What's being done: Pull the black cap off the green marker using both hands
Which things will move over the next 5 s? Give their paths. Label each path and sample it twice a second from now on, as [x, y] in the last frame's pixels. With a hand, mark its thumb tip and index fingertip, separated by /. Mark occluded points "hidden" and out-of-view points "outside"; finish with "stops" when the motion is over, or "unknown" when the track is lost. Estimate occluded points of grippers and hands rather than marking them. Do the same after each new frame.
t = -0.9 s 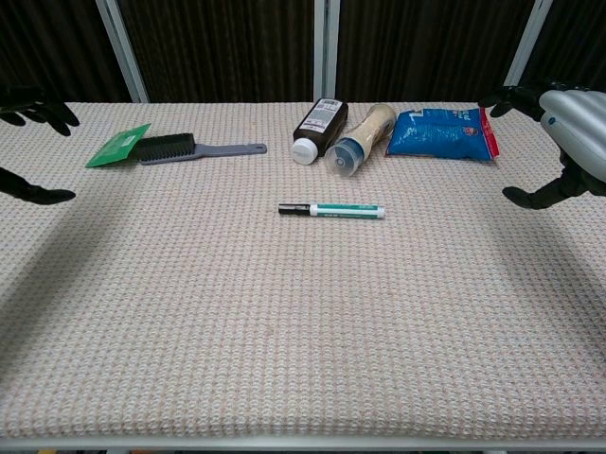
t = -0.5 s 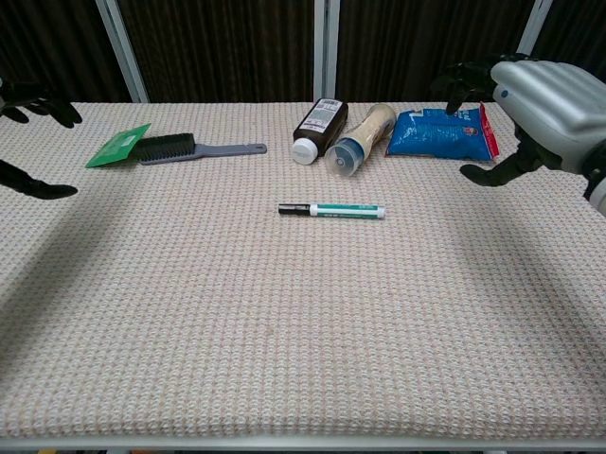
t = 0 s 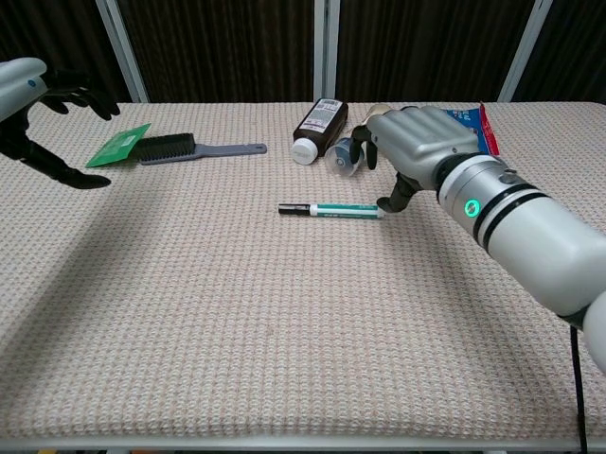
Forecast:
green and white marker: [341, 211] [341, 211] [341, 211] [341, 211] [342, 209] [346, 180] [341, 149] [315, 162] [294, 171] [294, 175] [291, 177]
black marker cap: [294, 209] [294, 209] [294, 209] [295, 210] [296, 211] [295, 177] [286, 146] [262, 160] [242, 169] [243, 173] [240, 174]
left robot hand: [110, 182]/[110, 118] [114, 181]/[116, 118] [114, 183]/[118, 120] [114, 186]/[119, 124] [114, 189]/[118, 128] [134, 191]/[138, 133] [190, 182]/[188, 137] [228, 180]/[222, 147] [239, 184]/[227, 161] [242, 186]/[226, 169] [242, 184]/[225, 170]
right robot hand: [378, 201]/[354, 162] [364, 209]/[347, 185] [359, 215]/[345, 196] [356, 220]/[344, 203] [357, 219]/[345, 203] [359, 190]/[348, 173] [355, 159]/[342, 141] [330, 171]/[318, 153] [311, 181]/[298, 164] [310, 185]/[298, 168] [307, 188]/[295, 171]

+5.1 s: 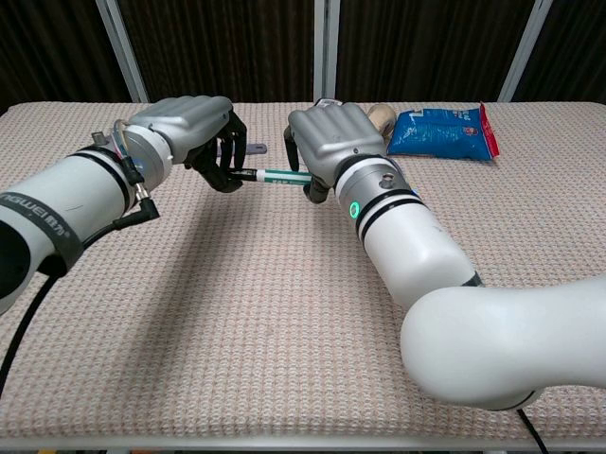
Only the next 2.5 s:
green and white marker: [290, 178] [291, 175] [308, 178] [339, 195] [354, 221] [352, 231]
black marker cap: [239, 174] [240, 174] [228, 174] [210, 196] [198, 219] [197, 225]
left robot hand: [241, 184]/[224, 170] [242, 184]/[224, 170] [231, 184]/[210, 171] [214, 206]/[193, 194] [196, 216]/[189, 182] [111, 221]/[117, 161]
right robot hand: [306, 188]/[294, 171] [307, 184]/[295, 167] [324, 188]/[313, 171] [356, 205]/[346, 188] [374, 222]/[356, 183] [476, 240]/[449, 156]

